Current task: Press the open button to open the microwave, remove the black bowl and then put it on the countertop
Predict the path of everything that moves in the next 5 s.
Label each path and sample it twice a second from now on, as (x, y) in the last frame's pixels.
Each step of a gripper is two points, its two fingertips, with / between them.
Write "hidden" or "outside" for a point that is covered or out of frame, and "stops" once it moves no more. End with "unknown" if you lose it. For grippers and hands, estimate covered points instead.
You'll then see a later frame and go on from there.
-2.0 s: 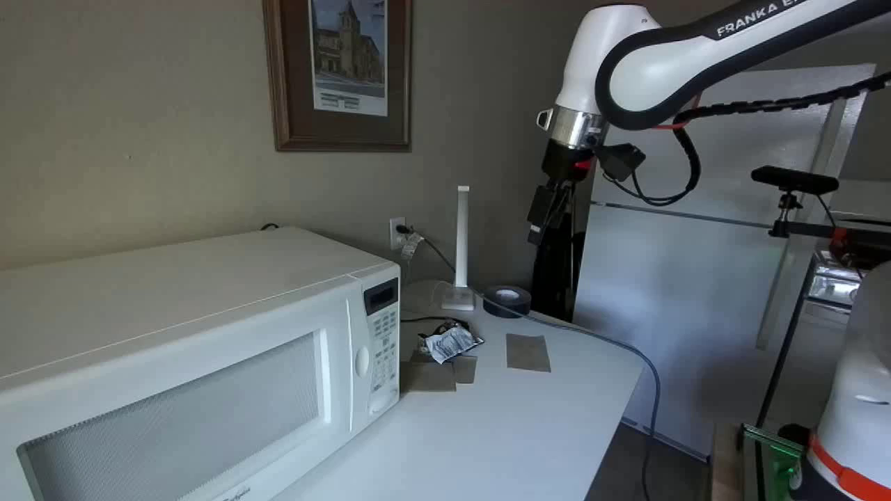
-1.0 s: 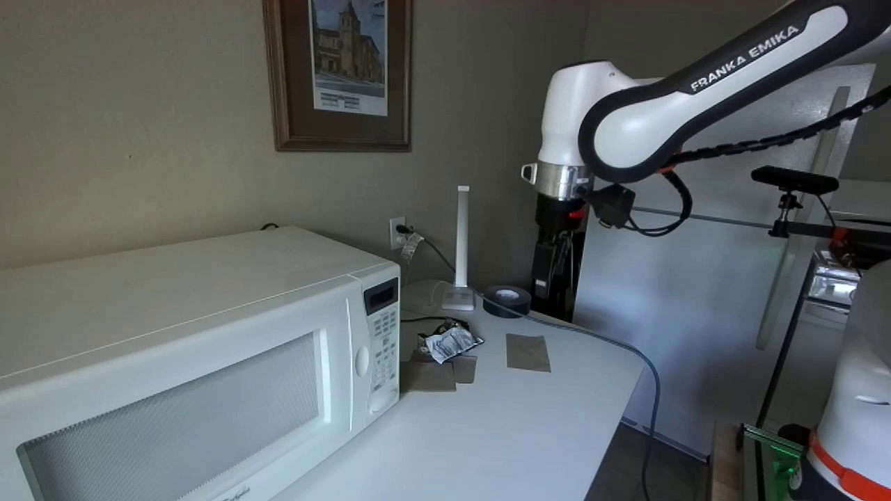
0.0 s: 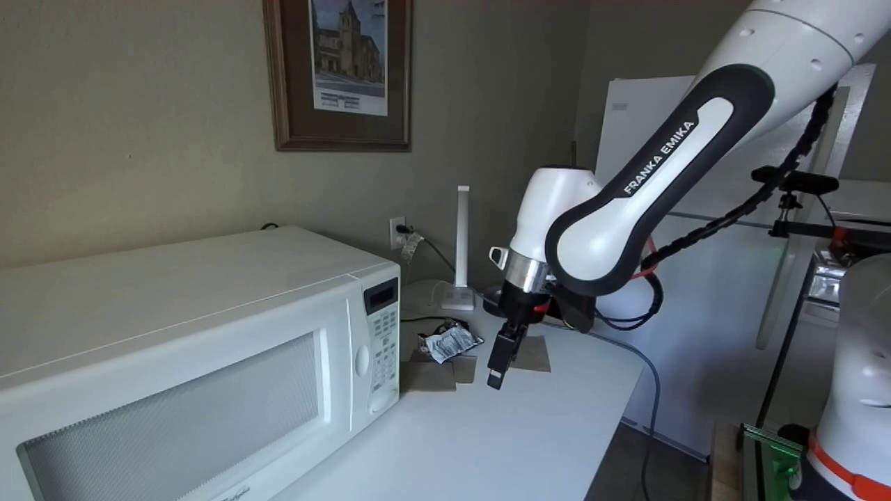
gripper: (508, 360)/(495, 386) (503, 362)/(488, 388) (489, 375)/(469, 397) (465, 388)/(440, 409) (444, 396)/(421, 417) (433, 408)/(416, 424) (412, 412)/(408, 416) (409, 417)/(409, 417) (406, 433)/(406, 433) (400, 429)/(399, 429) (392, 419)/(392, 419)

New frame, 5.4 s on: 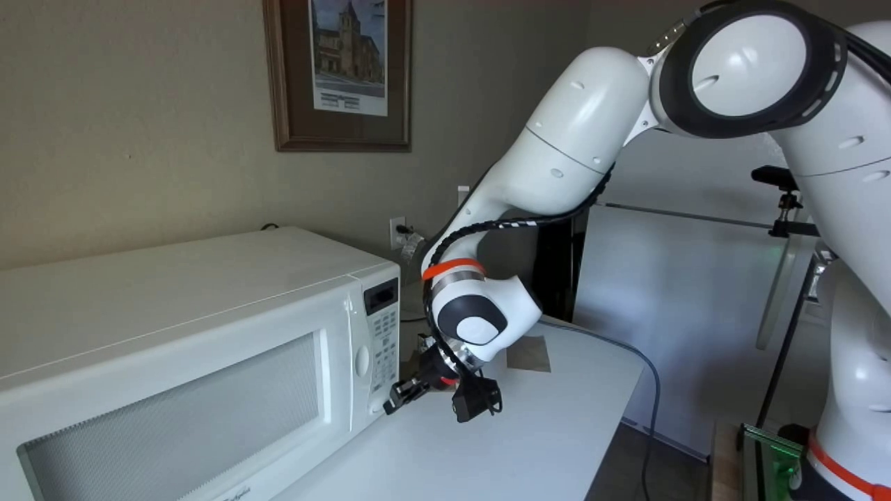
white microwave door: (188, 417) (188, 417) (188, 417) (195, 422) (217, 449) (177, 481) hidden hidden hidden hidden hidden
gripper: (387, 412)/(387, 412) (386, 411)/(386, 412) (386, 411)/(386, 411) (383, 409)/(383, 409) (382, 408)/(382, 408) (386, 404)/(386, 404) (415, 398)/(406, 402) (449, 427)/(421, 441) (436, 422)/(399, 430) (401, 420)/(356, 421) (372, 418)/(323, 415)

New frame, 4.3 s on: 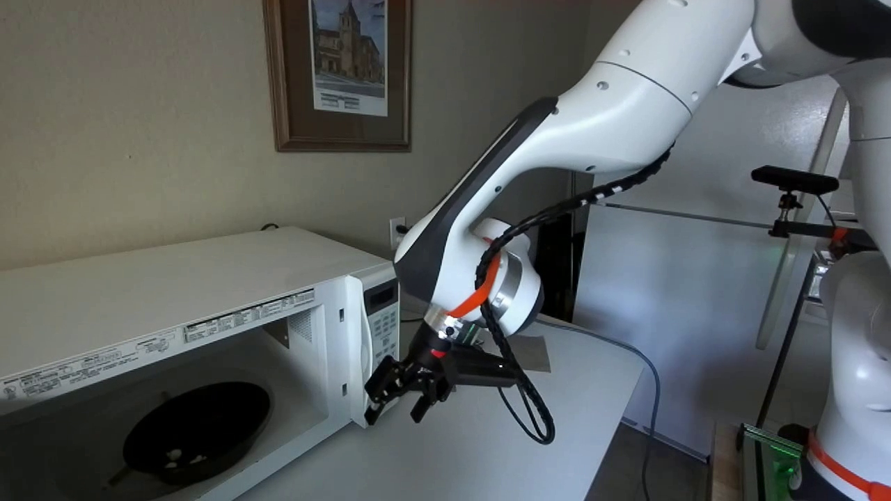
gripper: (414, 420)/(372, 423) (375, 419)/(326, 416) (373, 419)/(323, 416) (360, 414)/(308, 409) (325, 416)/(270, 404) (304, 430)/(249, 419) (284, 432)/(231, 421) (280, 437)/(226, 426) (271, 438)/(234, 429) (256, 436)/(250, 435) (258, 436)/(254, 435)

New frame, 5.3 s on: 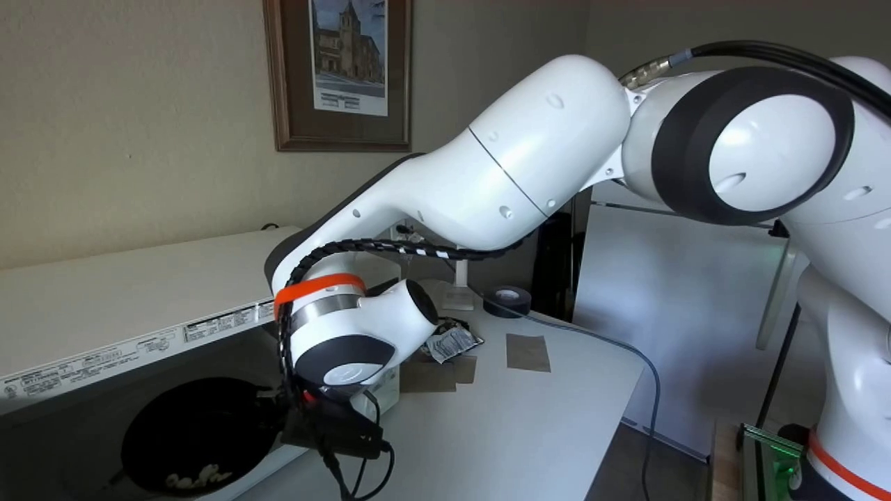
black bowl: (200, 437) (209, 441) (239, 434) (281, 443) (334, 443) (386, 431) (423, 426) (434, 437) (442, 451) (450, 464) (451, 465)
gripper: (262, 434)/(258, 434) (273, 436)/(270, 435) (298, 425)/(295, 425) (336, 430)/(333, 430) (378, 423)/(375, 424) (421, 408)/(419, 409) (451, 401)/(449, 402) (473, 415)/(472, 416) (480, 420)/(476, 423) (481, 399)/(462, 412) (459, 366)/(434, 380)

